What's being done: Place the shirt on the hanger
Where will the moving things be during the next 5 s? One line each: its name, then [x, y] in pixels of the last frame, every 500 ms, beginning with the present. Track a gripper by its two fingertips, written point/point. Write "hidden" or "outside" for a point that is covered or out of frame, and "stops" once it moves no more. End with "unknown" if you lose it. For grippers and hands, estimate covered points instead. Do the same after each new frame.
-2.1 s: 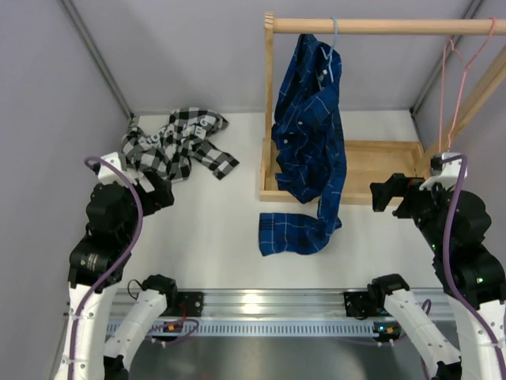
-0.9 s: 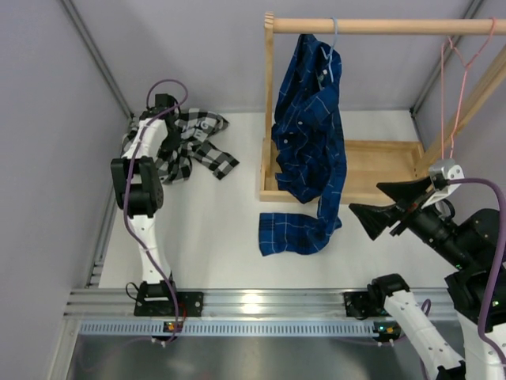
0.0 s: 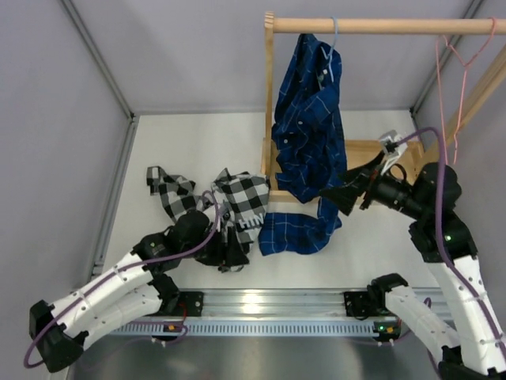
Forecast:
black and white checkered shirt: [218, 211] [215, 219] [215, 220] [218, 214] [233, 227] [235, 229] [236, 230] [235, 228] [232, 221] [228, 220] [233, 212]
robot's left gripper: [230, 260]/[247, 260] [193, 178]/[221, 169] [225, 183]/[226, 183] [270, 188]/[270, 188] [264, 257]/[282, 277] [229, 219]/[256, 230] [253, 221]/[279, 233] [268, 227]/[271, 229] [251, 182]/[251, 183] [238, 192]/[239, 192] [233, 192]/[233, 192]
robot's right gripper: [319, 190]/[335, 176] [289, 199]/[306, 184] [296, 203]/[313, 185] [294, 194]/[312, 176] [289, 199]/[308, 184] [281, 219]/[298, 209] [295, 225]/[311, 218] [295, 233]/[313, 224] [273, 224]/[291, 213] [265, 219]/[281, 205] [270, 211]/[270, 211]

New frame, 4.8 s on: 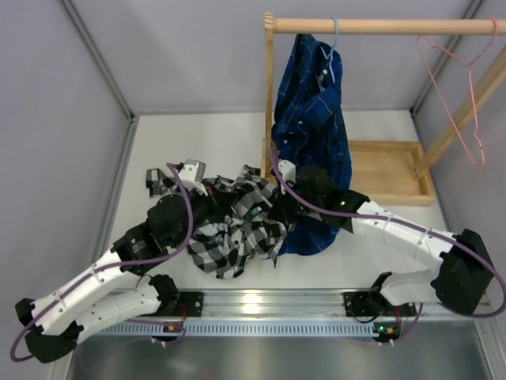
black and white checkered shirt: [228, 220] [242, 196] [255, 204] [255, 204] [255, 204] [253, 200] [244, 202] [250, 210] stops
robot's left gripper: [235, 193]/[235, 193] [223, 175]/[248, 189] [252, 145]/[277, 163] [256, 168]/[266, 173] [272, 182]/[279, 187] [259, 170]/[259, 170] [236, 167]/[236, 167] [233, 185]/[233, 185] [228, 206]/[228, 206] [227, 219]/[227, 219] [227, 218]/[227, 218]
robot's right gripper: [268, 216]/[270, 215] [283, 145]/[284, 145] [300, 158]/[300, 158] [304, 156]/[304, 156] [304, 156]/[304, 156] [305, 161]/[306, 161] [289, 164]/[310, 151] [380, 103]/[424, 102] [461, 106]/outside [426, 115]/[468, 117] [421, 117]/[444, 118]

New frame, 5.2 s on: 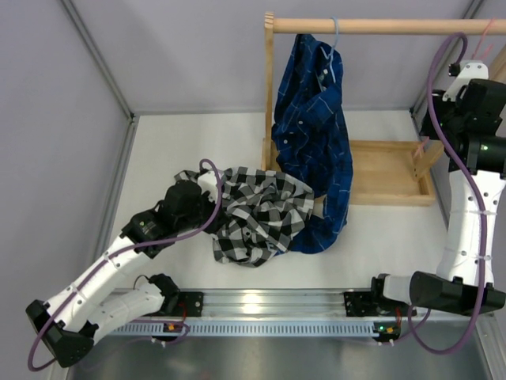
black and white checkered shirt: [251, 212] [251, 212] [251, 212] [251, 212] [251, 212] [247, 211] [243, 209] [244, 211] [244, 211] [244, 210] [241, 206]
pink wire hanger: [455, 92] [454, 92] [450, 89] [443, 86] [429, 93] [405, 116] [365, 164] [317, 199] [313, 197] [307, 192] [293, 184]
robot's left gripper: [227, 219]/[227, 219] [227, 219]/[227, 219] [225, 217]/[225, 217] [225, 216]/[225, 216] [226, 204]/[226, 204] [217, 183]/[218, 183] [221, 176]/[221, 176] [236, 176]/[236, 176] [243, 173]/[243, 173] [247, 175]/[247, 175] [257, 174]/[257, 174]
robot's right gripper: [424, 121]/[436, 122] [436, 128]/[438, 129] [441, 126]/[442, 126] [436, 118]/[437, 118] [429, 128]/[430, 128] [407, 162]/[408, 162] [382, 220]/[382, 220] [344, 228]/[344, 227] [341, 226]/[341, 226] [337, 222]/[337, 222] [316, 206]/[316, 206]

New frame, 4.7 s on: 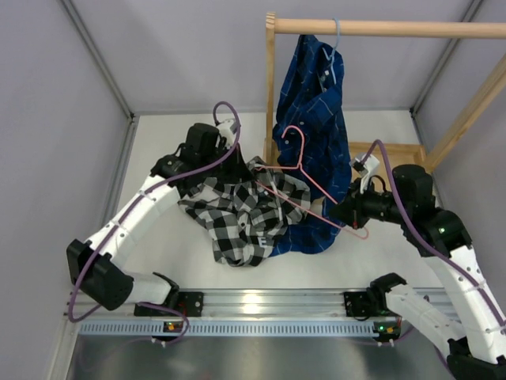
black and white checkered shirt: [244, 209] [239, 203] [239, 206] [239, 205] [239, 198] [239, 191] [237, 204] [237, 212] [237, 214] [236, 217] [231, 217]
pink wire hanger: [304, 186] [283, 182] [276, 180] [273, 176] [279, 173] [283, 175] [281, 187] [276, 200] [273, 206] [271, 207] [251, 192]
robot's left gripper: [253, 178]/[253, 178] [263, 166]/[263, 166] [262, 177]/[263, 177] [264, 180]/[264, 180] [221, 127]/[254, 148] [235, 115]/[248, 147] [257, 146]/[251, 182] [265, 181]/[262, 198] [262, 186]/[260, 199] [259, 199]/[259, 201] [242, 188]/[243, 189]
robot's right gripper: [327, 212]/[327, 211] [305, 207]/[305, 207] [294, 200]/[294, 200] [283, 201]/[283, 200] [287, 196]/[287, 196] [293, 199]/[293, 199] [291, 213]/[291, 213] [292, 222]/[292, 222] [292, 225]/[292, 225] [293, 225]/[293, 224] [314, 213]/[330, 187]

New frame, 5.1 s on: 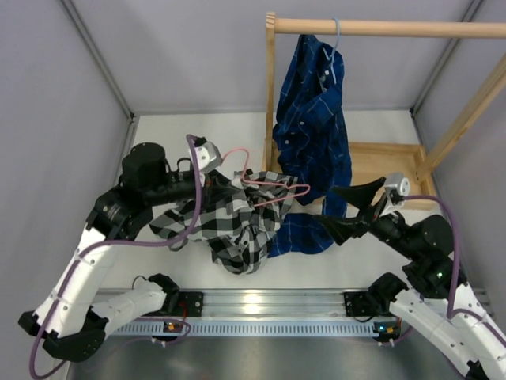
black and white checkered shirt: [231, 217] [226, 215] [224, 214] [229, 217] [234, 213] [233, 208] [229, 203] [238, 203] [248, 223] [253, 232] [255, 231]
pink wire hanger: [248, 190] [240, 177] [234, 170] [231, 184] [235, 180] [233, 172] [228, 164] [243, 160] [260, 196] [268, 214] [272, 210]
robot's left gripper: [238, 187]/[239, 188] [220, 171]/[221, 172] [220, 172]/[221, 173] [211, 196]/[212, 197] [222, 194]/[223, 196] [223, 190]/[224, 192] [215, 168]/[217, 169] [238, 151]/[239, 152] [258, 201]/[258, 202] [261, 213]/[261, 214] [261, 205]/[260, 209]
robot's right gripper: [314, 213]/[330, 188] [278, 205]/[286, 197] [266, 197]/[266, 197] [279, 154]/[279, 154] [289, 145]/[289, 145] [278, 141]/[279, 141] [260, 173]/[261, 173] [271, 204]/[280, 196] [306, 200]/[314, 180] [262, 203]/[263, 190] [259, 185]/[259, 185]

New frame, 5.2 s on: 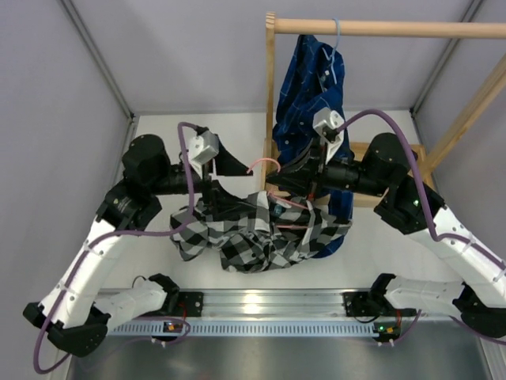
black and white checkered shirt: [256, 231] [261, 210] [263, 207] [259, 205] [246, 194] [251, 194] [258, 209] [261, 212] [261, 212] [263, 211] [266, 210]
pink wire hanger: [273, 208] [291, 172] [288, 169] [286, 170] [282, 162] [280, 157] [283, 175] [285, 178] [284, 179] [288, 177] [294, 172]
robot's left gripper: [253, 173]/[257, 206] [176, 183]/[200, 195] [193, 187]/[210, 185] [185, 170]/[185, 170] [169, 153]/[169, 153] [182, 126]/[209, 131] [241, 129]/[252, 161] [257, 151]/[262, 168] [261, 157]/[261, 158] [250, 152]/[250, 152] [258, 164]/[258, 164]
robot's right gripper: [266, 177]/[266, 177] [289, 139]/[289, 138] [283, 135]/[284, 135] [287, 140]/[287, 140] [295, 140]/[296, 140] [288, 126]/[289, 126] [291, 150]/[291, 150] [291, 151]/[292, 151] [287, 153]/[287, 152] [290, 158]/[290, 158] [303, 145]/[303, 145]

